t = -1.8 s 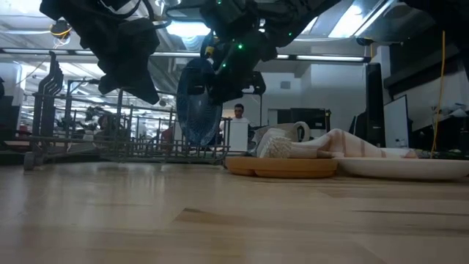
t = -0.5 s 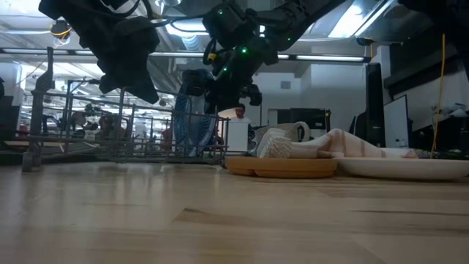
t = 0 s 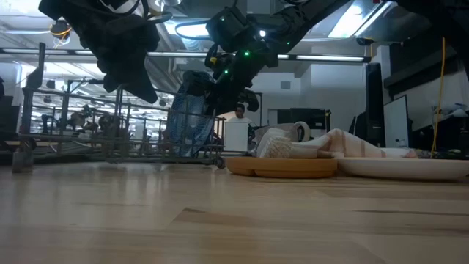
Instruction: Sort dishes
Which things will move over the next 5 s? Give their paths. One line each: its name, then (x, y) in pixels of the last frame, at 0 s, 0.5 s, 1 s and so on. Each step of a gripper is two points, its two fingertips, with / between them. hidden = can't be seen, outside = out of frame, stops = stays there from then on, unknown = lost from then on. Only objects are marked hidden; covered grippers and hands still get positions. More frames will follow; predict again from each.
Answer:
robot's left gripper: (155, 102)/(156, 101) (155, 102)/(156, 101) (153, 99)/(154, 98) (149, 100)/(150, 99) (149, 100)/(149, 99) (149, 100)/(149, 99) (149, 100)/(149, 99) (149, 101)/(149, 99) (149, 102)/(148, 98) (150, 102)/(148, 99) (160, 87)/(159, 83)
robot's right gripper: (200, 115)/(205, 116) (197, 115)/(205, 117) (193, 115)/(208, 118) (194, 112)/(208, 114) (194, 116)/(207, 118) (202, 107)/(214, 107) (203, 86)/(215, 86) (194, 41)/(204, 40) outside outside outside

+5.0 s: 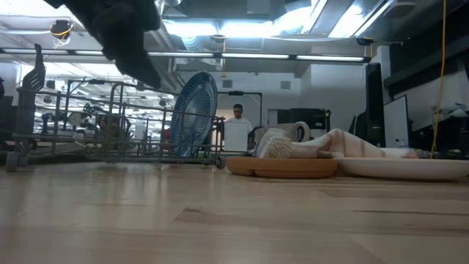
white plate: (405, 168) (405, 168) (405, 168) (405, 168) (405, 168) (405, 168) (405, 168) (409, 168) (421, 166) (407, 157) (393, 148)
robot's left gripper: (160, 87)/(159, 83) (179, 56)/(177, 48) outside (257, 2)/outside (270, 31)/(264, 9) (271, 33)/(265, 12) (271, 33)/(265, 11) (271, 33)/(265, 11) (270, 33)/(265, 11) (266, 46)/(259, 27) (261, 46)/(251, 28)
robot's right gripper: outside outside outside (396, 5)/outside (414, 82)/(407, 80) (432, 139)/(422, 135) (443, 160)/(430, 153) (443, 175)/(434, 169) (438, 171)/(436, 171) (412, 122)/(410, 124) (376, 135)/(374, 139)

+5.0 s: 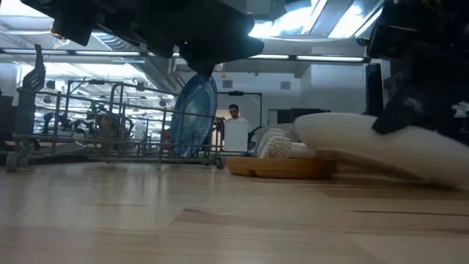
white plate: (393, 148) (377, 173) (376, 177) (374, 178) (368, 177) (368, 177) (369, 177) (383, 177) (396, 178) (404, 178) (405, 178)
peach plate: hidden (372, 161) (371, 164) (368, 161) (363, 153) (362, 150) (363, 143) (375, 144) (387, 145) (395, 145) (396, 146)
robot's left gripper: (261, 46)/(251, 28) (254, 65)/(240, 55) (254, 73)/(240, 65) (254, 72)/(240, 65) (243, 61)/(220, 55) (246, 134)/(221, 148) (270, 139)/(251, 162) (272, 150)/(256, 174) (290, 132)/(276, 154) stops
robot's right gripper: (376, 135)/(374, 139) (409, 177)/(406, 179) (410, 166)/(410, 166) (394, 152)/(394, 152) (362, 135)/(362, 135) (357, 128)/(357, 128) (350, 110)/(350, 111) (349, 93)/(349, 93) (351, 99)/(350, 100) (350, 76)/(350, 76) (416, 106)/(415, 106)

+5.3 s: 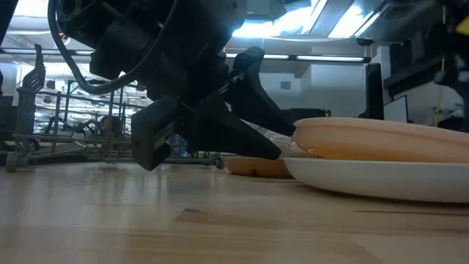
white plate: (405, 178) (400, 177) (366, 174) (337, 166) (321, 154) (318, 157) (318, 157) (315, 161) (307, 172) (299, 153) (290, 127)
peach plate: (396, 147) (396, 169) (363, 166) (334, 156) (318, 139) (315, 141) (314, 142) (312, 143) (303, 150) hidden hidden
robot's left gripper: (292, 132)/(279, 154) (292, 132)/(279, 153) (274, 159)/(254, 182) (248, 184)/(236, 194) (242, 179)/(241, 180) (242, 180)/(241, 181) (242, 181)/(241, 181) (241, 182)/(240, 183) (239, 184)/(238, 185) (242, 181)/(236, 186) (257, 145)/(239, 165)
robot's right gripper: outside outside (448, 172)/(447, 172) (410, 165)/(409, 164) (409, 141)/(407, 141) (437, 106)/(435, 106) (454, 104)/(417, 102) (448, 160)/(404, 146) (409, 190)/(373, 172) (379, 183)/(375, 181) (382, 133)/(377, 131)

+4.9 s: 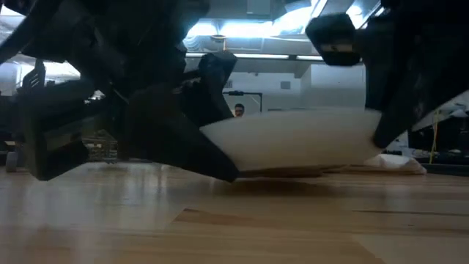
white plate: (292, 138) (283, 82) (289, 87) (298, 88) (298, 91) (295, 96) (295, 99) (291, 94) (275, 81) (267, 72) (291, 77)
robot's left gripper: (253, 159)/(238, 176) (256, 77)/(237, 86) (238, 34)/(209, 24) outside (211, 84)/(189, 88) (212, 104)/(190, 111) (211, 105)/(186, 117) (196, 121)/(168, 136) (182, 122)/(151, 135) (167, 131)/(165, 132) (182, 85)/(182, 85)
robot's right gripper: (375, 141)/(370, 139) (395, 81)/(391, 81) (401, 82)/(397, 82) (425, 78)/(420, 78) (427, 80)/(421, 80) (425, 78)/(419, 79) (425, 79)/(417, 79) (426, 64)/(417, 65) (393, 47)/(386, 48) (382, 41)/(375, 42) (436, 83)/(428, 84)

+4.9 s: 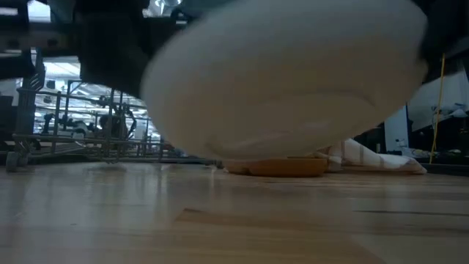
white plate: (284, 74) (310, 86) (246, 14) (220, 45) (205, 52) (201, 53) (199, 54) (194, 56) (194, 57) stops
peach plate: hidden (221, 22) (172, 0) (144, 1) (125, 3) (143, 26) (118, 116) (124, 166) (124, 171) stops
robot's left gripper: (181, 105)/(180, 105) outside outside outside outside outside (96, 95)/(96, 95) (102, 156)/(97, 157) (130, 124)/(107, 127) (169, 24)/(163, 33) outside
robot's right gripper: (420, 60)/(412, 61) (423, 79)/(418, 79) (308, 28)/(306, 27) (259, 63)/(258, 63) (238, 68)/(237, 68) (238, 69)/(237, 69) (238, 69)/(237, 68) (234, 72)/(234, 71) stops

